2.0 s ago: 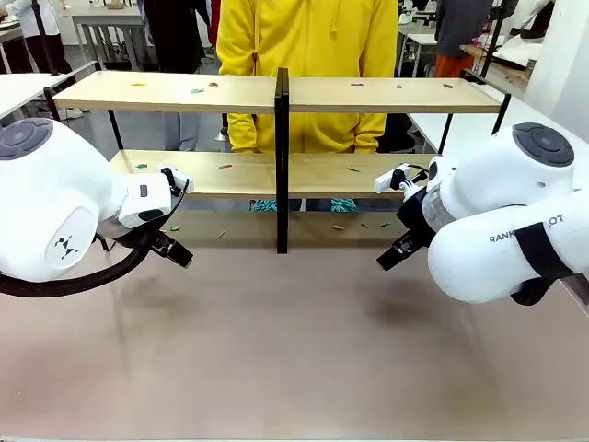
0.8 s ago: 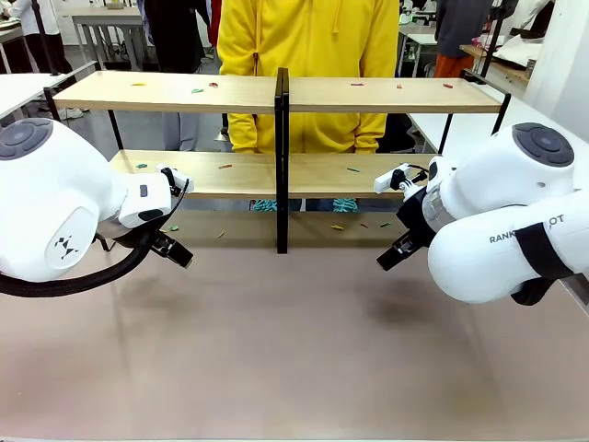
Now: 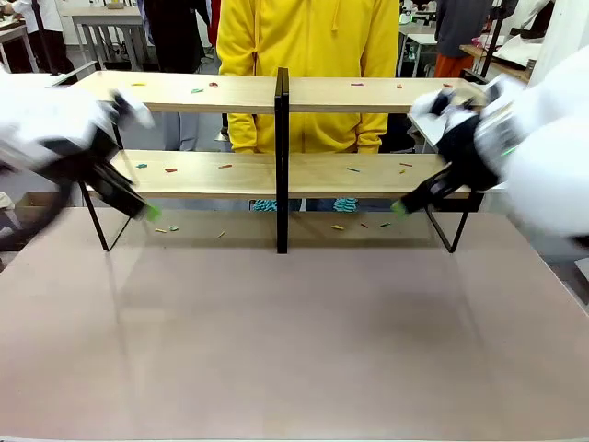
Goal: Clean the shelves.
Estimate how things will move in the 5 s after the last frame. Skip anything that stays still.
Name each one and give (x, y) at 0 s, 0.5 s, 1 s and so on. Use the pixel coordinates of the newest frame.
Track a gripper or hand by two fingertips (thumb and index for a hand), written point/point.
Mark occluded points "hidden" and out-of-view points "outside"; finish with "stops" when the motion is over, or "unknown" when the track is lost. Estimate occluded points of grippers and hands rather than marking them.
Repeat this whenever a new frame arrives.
turquoise fluffy duster: (264, 198) (264, 198) (267, 189) (290, 132) (329, 53) hidden hidden (256, 0) (246, 3) (233, 9) (229, 22)
hand on the left: outside outside outside (282, 120)/(280, 137) (294, 46)/(312, 68) outside outside (232, 0)/(258, 0) (231, 4)/(266, 4) (238, 16)/(269, 13) (246, 25)/(272, 22)
robot's left gripper: (175, 226)/(152, 198) outside (11, 94)/outside (48, 88)/(1, 74) (97, 98)/(49, 77) (142, 103)/(92, 82) (148, 102)/(97, 82) (149, 104)/(99, 85) (150, 105)/(100, 87) stops
robot's right gripper: (435, 198)/(402, 217) (529, 127)/(485, 136) (525, 114)/(476, 120) (523, 120)/(476, 125) (529, 124)/(483, 126) (528, 126)/(482, 128) (525, 122)/(476, 115) (504, 110)/(447, 103) (507, 98)/(444, 97) (512, 92)/(448, 94) (512, 92)/(448, 94)

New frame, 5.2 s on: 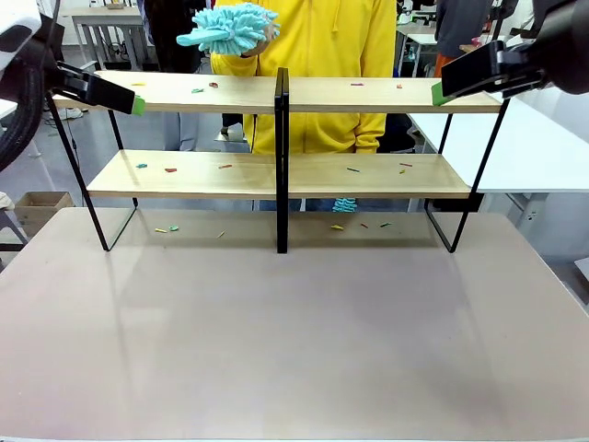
turquoise fluffy duster: (344, 198) (344, 198) (344, 198) (344, 198) (344, 198) (345, 198) (347, 198) (349, 198) (358, 199) (362, 202) hidden
hand on the left: (248, 28)/(273, 25) (250, 28)/(274, 26) (249, 25)/(273, 23) (248, 24)/(272, 22) (247, 23)/(271, 22) (248, 23)/(271, 22) (250, 23)/(272, 23) (253, 23)/(273, 24) (268, 62)/(282, 62) (271, 178)/(269, 185) (270, 201)/(265, 211)
robot's left gripper: (152, 107)/(103, 89) (175, 94)/(140, 96) (158, 14)/(147, 56) (157, 5)/(152, 67) outside/(188, 54) (226, 16)/(207, 59) (226, 24)/(215, 49) (222, 21)/(219, 29) (219, 15)/(216, 22) outside outside

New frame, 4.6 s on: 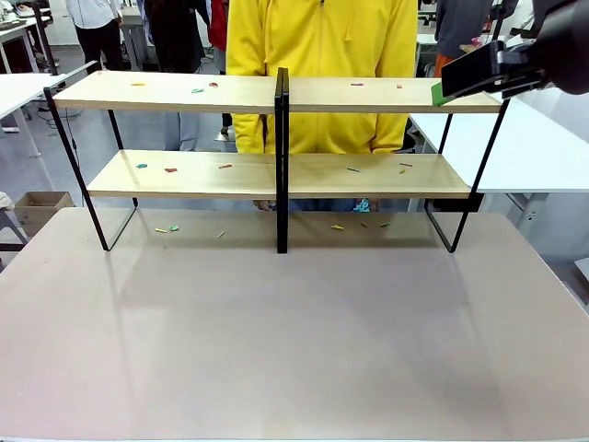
turquoise fluffy duster: hidden hidden hidden hidden hidden hidden (46, 50) (81, 69) (108, 100) (124, 146) (139, 193)
turquoise fluffy duster: (363, 203) hidden hidden (345, 198) (348, 132) (336, 43) (332, 40) (359, 52) (386, 60) (414, 63) (441, 66)
hand on the left: (271, 201)/(267, 210) (270, 202)/(265, 211) (269, 203)/(262, 212) (287, 180)/(282, 191) (305, 115)/(302, 127) (313, 49)/(313, 61) (324, 29)/(324, 43) (346, 32)/(347, 45) (371, 34)/(372, 47) (398, 37)/(398, 50) (426, 39)/(425, 53)
hand on the right: (358, 202)/(370, 211) (360, 203)/(370, 212) (363, 204)/(371, 213) (351, 201)/(355, 209) (352, 197)/(356, 205) outside outside outside outside outside outside
robot's left gripper: outside outside outside outside outside outside outside (82, 53)/(78, 59) outside outside (63, 219)/(59, 219)

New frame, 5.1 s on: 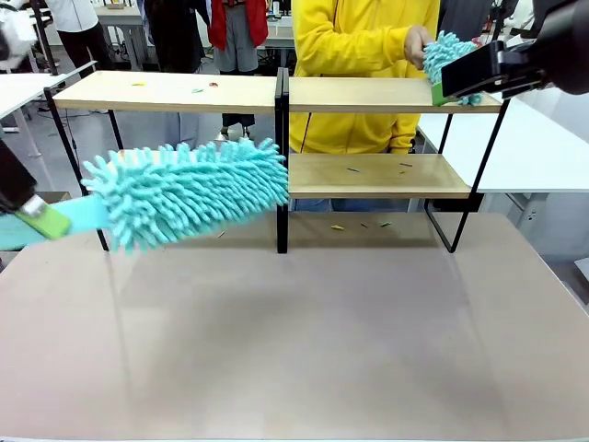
turquoise fluffy duster: (143, 203) (194, 208) (245, 214) (291, 200) (321, 183) (322, 184) (337, 192) (335, 173) (326, 171) (324, 170) (353, 177)
turquoise fluffy duster: (446, 66) (451, 66) (455, 65) (449, 39) (440, 20) hidden (269, 204) hidden hidden (269, 201) (263, 185)
hand on the left: (432, 40)/(431, 53) (429, 38)/(429, 51) (427, 37)/(428, 50) (415, 33)/(416, 46) (395, 41)/(391, 52) outside outside (268, 202)/(261, 210) (265, 202)/(259, 210) outside outside
robot's left gripper: (77, 233)/(73, 233) (109, 269)/(105, 267) (187, 256)/(182, 256) (288, 224)/(280, 225) (324, 211)/(316, 212) (329, 210)/(322, 212) (342, 218)/(334, 219) (344, 201)/(337, 202) (335, 200)/(329, 202) (342, 204)/(336, 206) (368, 211)/(361, 212)

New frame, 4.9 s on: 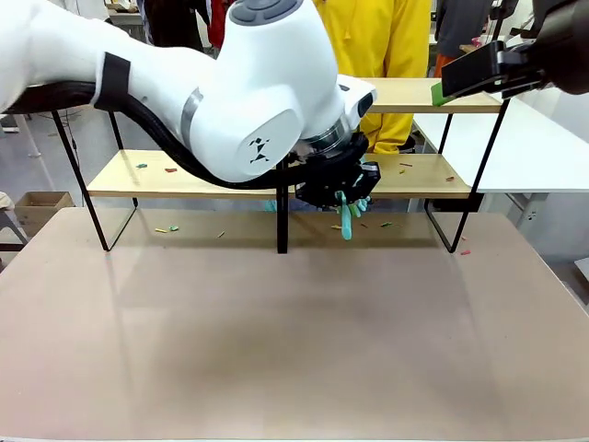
turquoise fluffy duster: (348, 177) (375, 177) (401, 177) (432, 186) (443, 175) (431, 170) (398, 193) (370, 198) (363, 180) (366, 182) (319, 137)
turquoise fluffy duster: (267, 189) (246, 169) (225, 150) (174, 148) (152, 147) (143, 149) (118, 153) (119, 144) (180, 134) (244, 169) (278, 196)
dark red paper scrap: (450, 179) (450, 179) (450, 179) hidden (467, 240) stops
thin crimson paper scrap: (406, 165) hidden hidden hidden (458, 265) stops
small yellow paper scrap: (402, 171) hidden hidden hidden (480, 251) stops
teal paper scrap: (142, 166) (142, 166) (142, 166) hidden hidden hidden hidden (91, 240) stops
red paper scrap: (171, 170) (171, 170) (171, 170) (141, 173) (122, 175) (118, 177) (103, 224) (92, 259) stops
hand on the left: outside outside outside (194, 90)/(185, 101) (179, 93)/(170, 104) (159, 93)/(150, 104) outside outside outside outside outside
robot's left gripper: (362, 212)/(355, 213) (397, 213)/(390, 214) (411, 208)/(404, 209) (426, 217)/(420, 217) (444, 200)/(437, 202) (430, 191)/(423, 193) (382, 229)/(375, 230) (345, 210)/(339, 211) (342, 202)/(337, 204) (342, 202)/(336, 204) (319, 177)/(313, 179)

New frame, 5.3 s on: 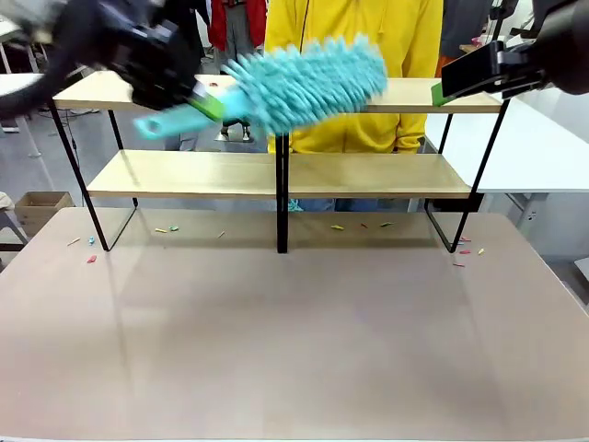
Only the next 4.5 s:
turquoise fluffy duster: (271, 92) (115, 28) hidden hidden hidden hidden (18, 25) (40, 30) (127, 29) (189, 55)
turquoise fluffy duster: (294, 200) hidden hidden hidden (305, 186) (315, 182) (332, 198) (374, 196) (398, 196) (414, 197)
yellow paper scrap: (338, 227) (338, 227) (338, 227) (338, 227) (338, 227) (338, 227) (338, 227) hidden (420, 227) hidden
hand on the left: outside outside (274, 202)/(269, 210) outside outside (323, 138)/(313, 147) (346, 149)/(338, 158) (379, 148)/(372, 157) (401, 148)/(394, 157) (409, 149)/(403, 157)
robot's left gripper: (237, 117)/(234, 121) (33, 43)/(33, 50) outside outside outside outside (15, 54)/(12, 61) (13, 55)/(10, 63) (136, 31)/(130, 37) (192, 87)/(186, 91)

